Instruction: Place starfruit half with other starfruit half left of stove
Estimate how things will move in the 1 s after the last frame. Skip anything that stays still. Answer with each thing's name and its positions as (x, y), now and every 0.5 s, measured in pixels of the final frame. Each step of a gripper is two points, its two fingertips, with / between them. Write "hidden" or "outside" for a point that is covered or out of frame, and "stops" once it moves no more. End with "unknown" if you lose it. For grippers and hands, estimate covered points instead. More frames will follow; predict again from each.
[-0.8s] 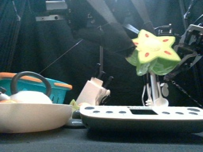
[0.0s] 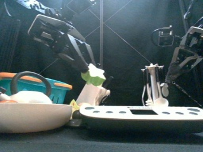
green starfruit half: (94, 76) (72, 99) (66, 108)
left gripper: (87, 70)/(96, 69) (69, 82)/(78, 83) (65, 88)/(75, 90)

